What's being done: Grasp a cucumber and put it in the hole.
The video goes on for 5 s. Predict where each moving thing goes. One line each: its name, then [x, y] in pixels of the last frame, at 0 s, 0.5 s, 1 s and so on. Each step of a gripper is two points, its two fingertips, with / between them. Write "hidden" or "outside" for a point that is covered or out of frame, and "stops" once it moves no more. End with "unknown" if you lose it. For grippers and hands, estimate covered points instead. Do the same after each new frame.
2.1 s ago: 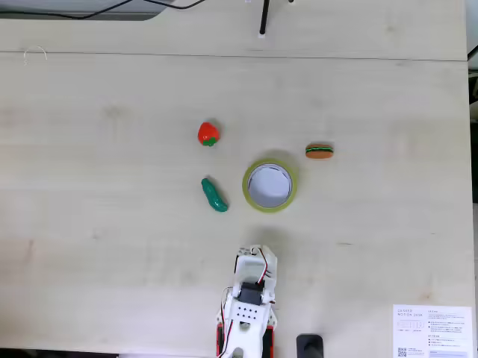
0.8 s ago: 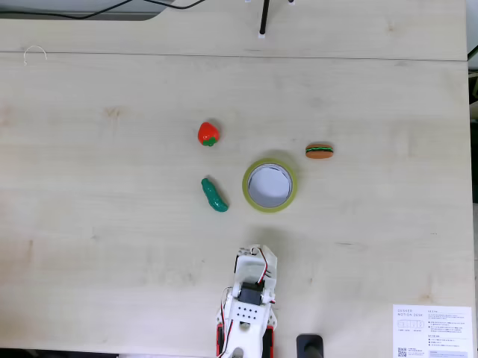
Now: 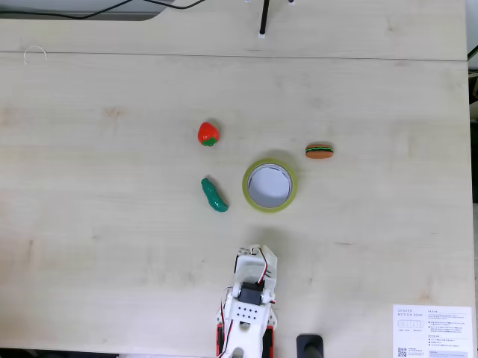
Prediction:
gripper: [265, 249]/[264, 249] [265, 249]/[264, 249] [265, 249]/[265, 249] [265, 249]/[264, 249] [272, 222]/[271, 222] [279, 190]/[273, 188] [257, 170]/[236, 170] [233, 183]/[203, 191] [223, 188]/[196, 198] [223, 190]/[196, 201] [224, 195]/[197, 205]

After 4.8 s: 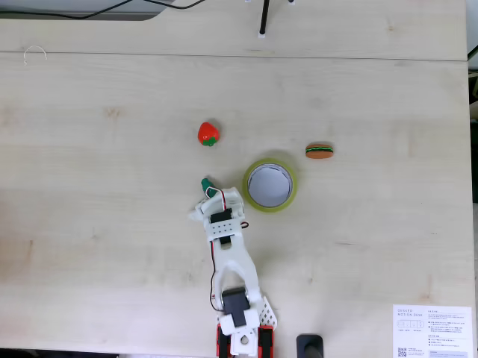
green toy cucumber: [214, 195] [214, 195] [215, 196] [220, 195] [228, 192] [236, 189] [257, 179] [275, 171] hidden hidden hidden
gripper: [224, 194]/[197, 204] [223, 192]/[202, 200] [223, 190]/[217, 192] [223, 193]/[218, 195] [221, 187]/[217, 189] [231, 176]/[226, 178] [267, 169]/[262, 169] [282, 165]/[277, 165] [282, 165]/[262, 164] [281, 172]/[253, 169] [274, 203]/[254, 200]

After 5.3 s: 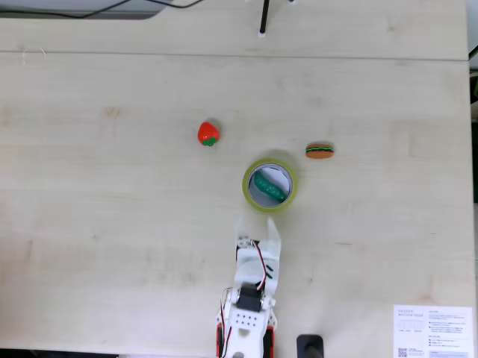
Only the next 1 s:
gripper: [271, 220]/[253, 216] [268, 232]/[259, 229] [264, 249]/[264, 249]

